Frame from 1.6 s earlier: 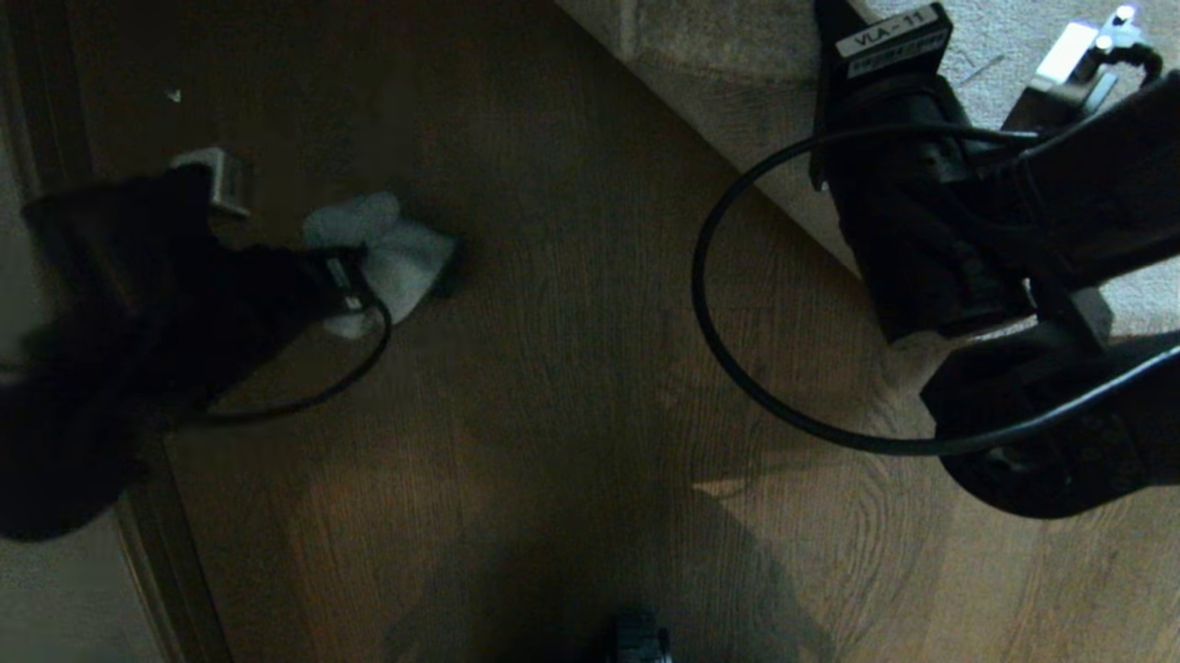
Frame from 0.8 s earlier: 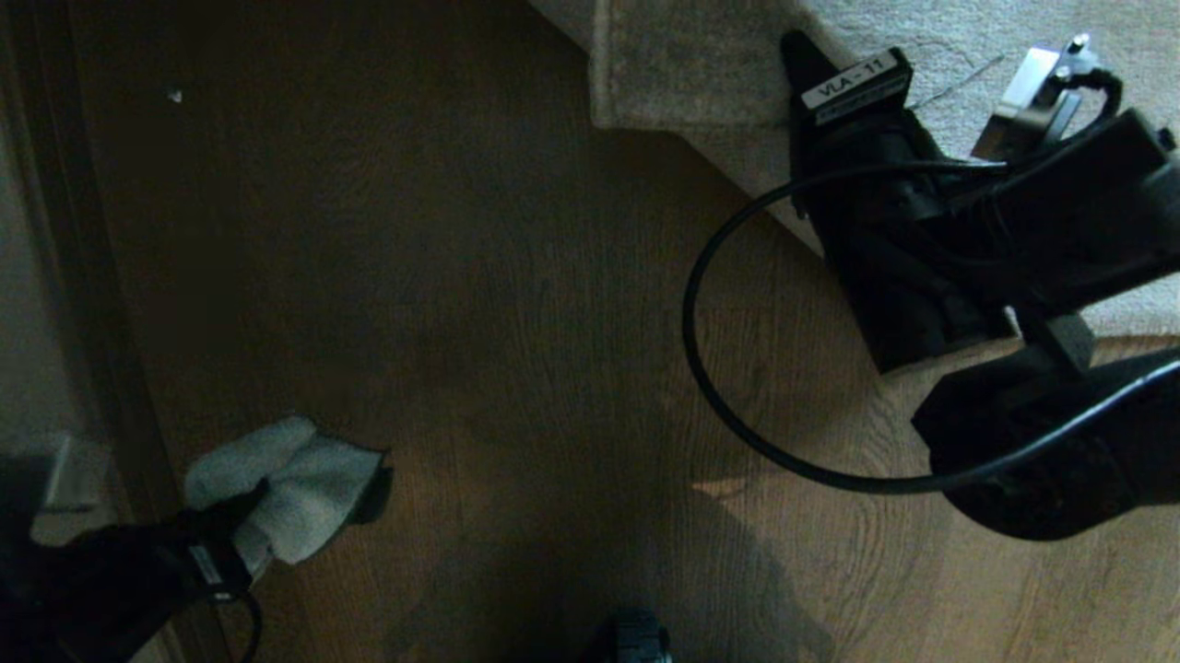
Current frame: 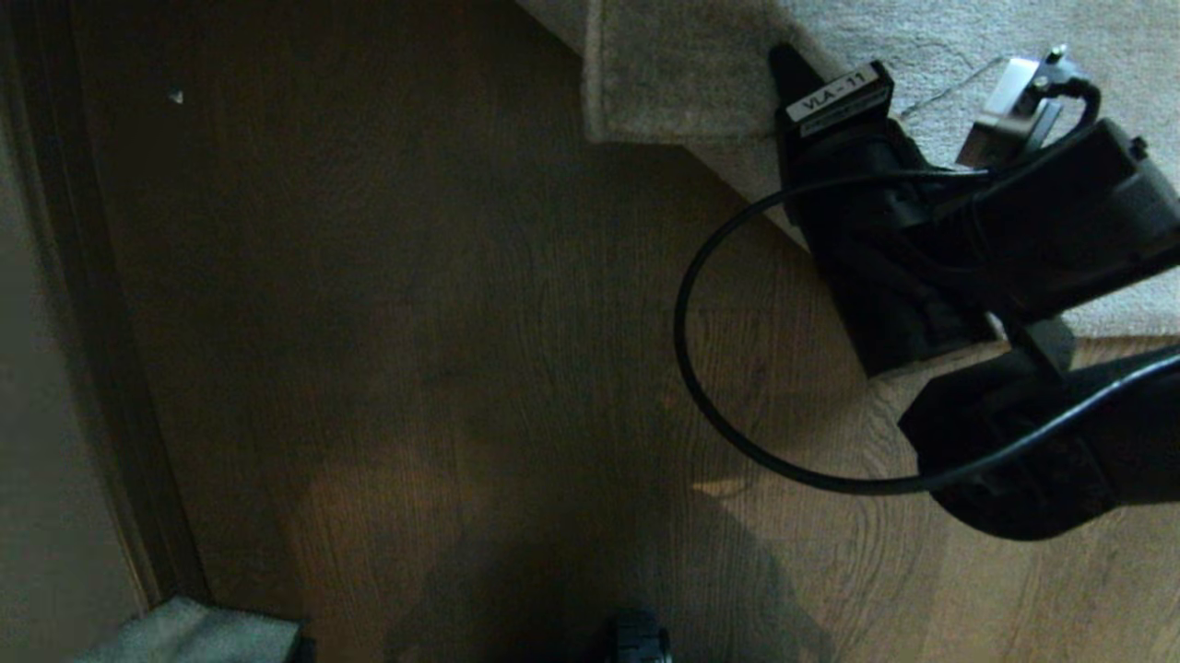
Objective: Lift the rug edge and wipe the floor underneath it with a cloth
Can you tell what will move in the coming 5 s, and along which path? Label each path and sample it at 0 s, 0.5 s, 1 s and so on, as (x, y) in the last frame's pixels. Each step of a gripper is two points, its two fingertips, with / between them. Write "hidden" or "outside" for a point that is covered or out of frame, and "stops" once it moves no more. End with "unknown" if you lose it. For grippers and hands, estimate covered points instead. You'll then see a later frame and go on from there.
grey cleaning cloth: (194, 639) (202, 647) (208, 654) (206, 653) (190, 649) (166, 645) (146, 641) stops
light grey rug: (903, 136) (902, 136) (902, 136) (904, 136) (905, 136) (905, 136) (904, 136) (903, 135) (895, 133) (881, 134) (856, 145)
robot's right gripper: (762, 73)/(764, 84) (759, 76)/(761, 88) (758, 80)/(760, 91) (763, 74)/(765, 85) (769, 69)/(771, 80) (768, 69)/(770, 80) (755, 70)/(758, 81) (758, 42)/(760, 55) (756, 15)/(767, 75) outside/(740, 95) (572, 4)/(624, 136)

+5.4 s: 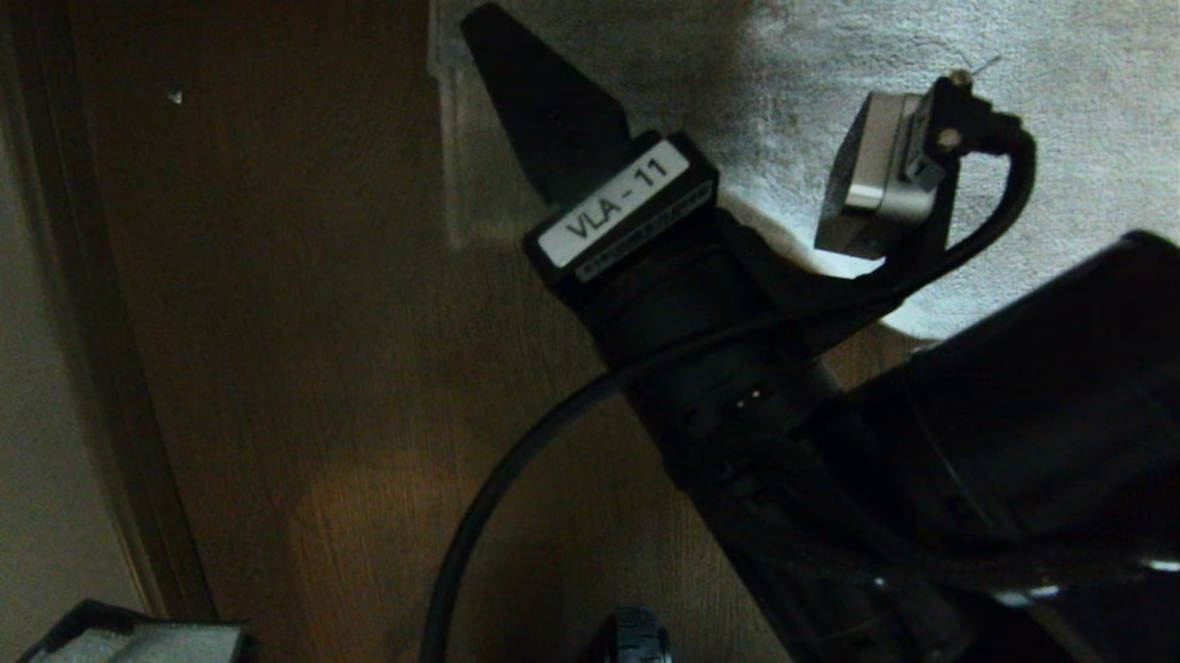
robot's right gripper: (437, 33)/(535, 181) (411, 204)/(521, 279) (523, 278)/(596, 319) (585, 300)/(602, 309) (630, 329)/(632, 330) (675, 324)/(676, 324) (705, 314)/(706, 314) (705, 307)/(706, 308) (705, 305)/(706, 306) (704, 309)/(705, 310) (662, 261)/(663, 262)

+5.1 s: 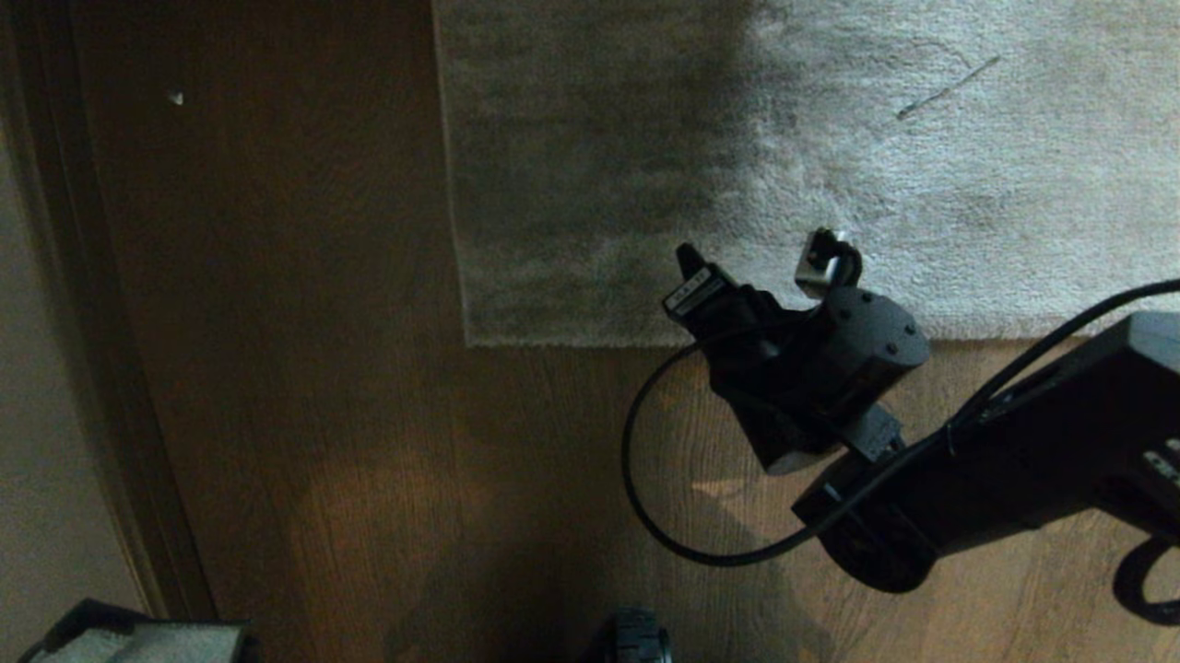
robot's right gripper: (657, 253)/(658, 254) (619, 283)/(620, 284) (606, 311)/(607, 312) (613, 312)/(614, 313) (648, 277)/(649, 278) (741, 281)/(743, 281) (923, 296)/(925, 296) (1124, 365)/(1126, 366) outside outside outside

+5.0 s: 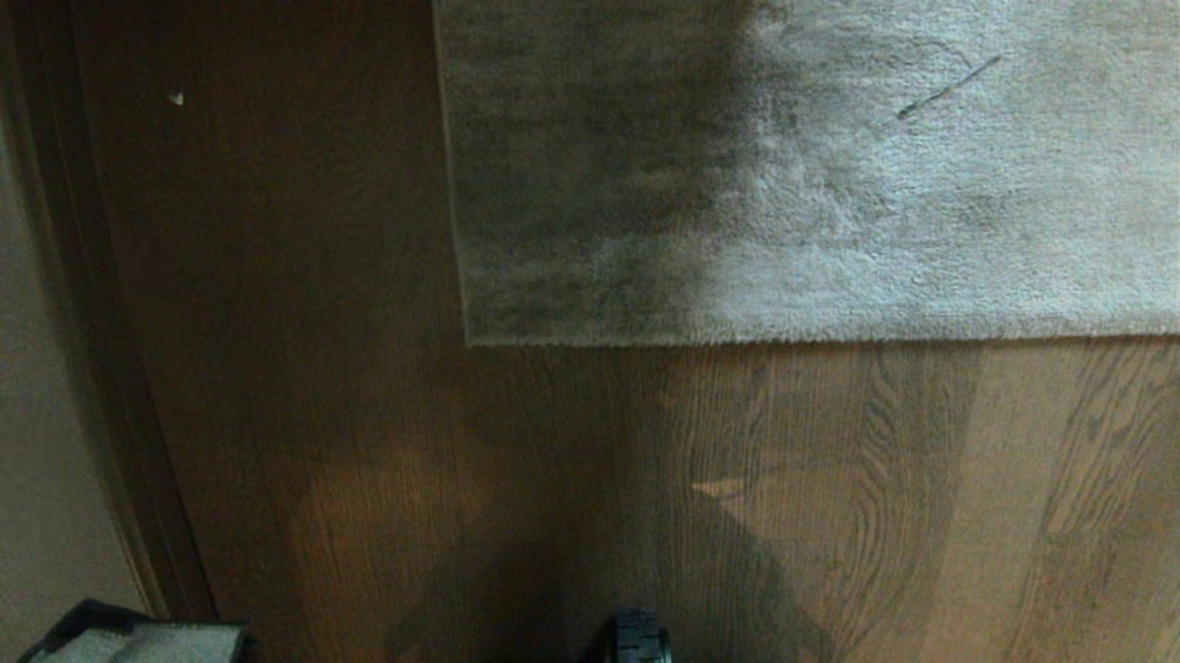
light grey rug: (811, 169) (811, 169) (811, 169) (811, 169) (811, 169) (811, 169) (812, 170) (817, 176) (828, 188) (838, 201) (847, 214)

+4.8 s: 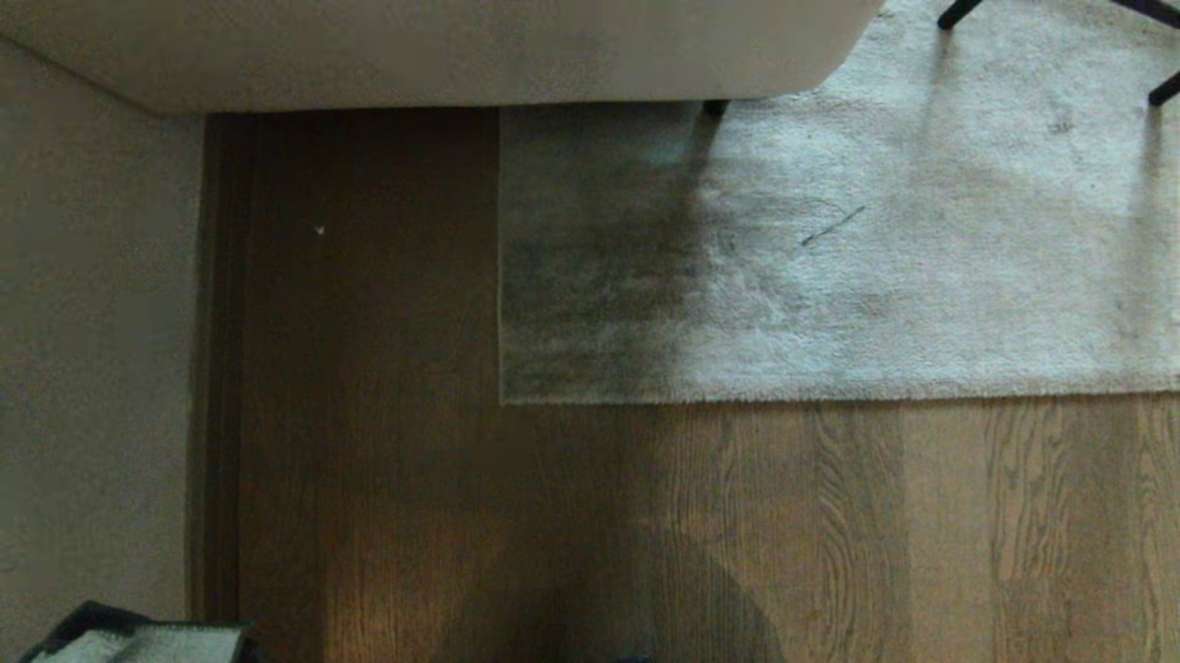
light grey rug: (844, 208) (852, 224) (859, 240) (864, 256) (867, 277) (867, 307) (867, 337) (865, 362) (863, 379) (860, 396) (859, 402)

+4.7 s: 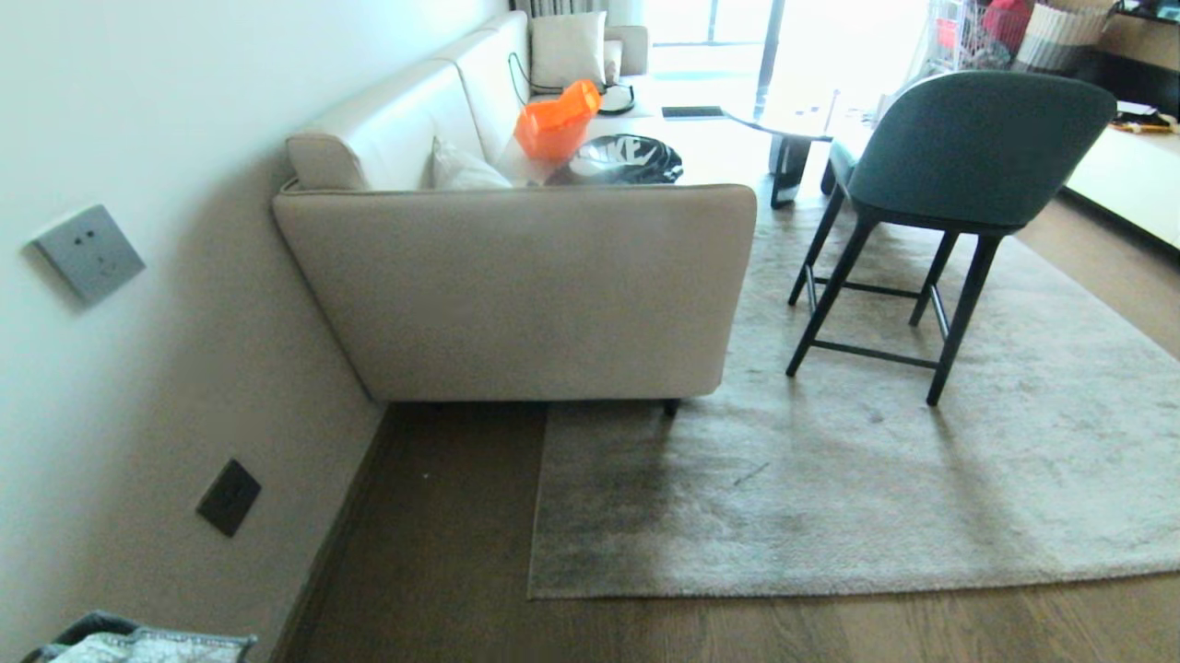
light grey rug: (859, 402) (859, 402) (859, 402) (859, 402) (854, 416) (845, 426) (837, 436) (829, 445) (824, 452) stops

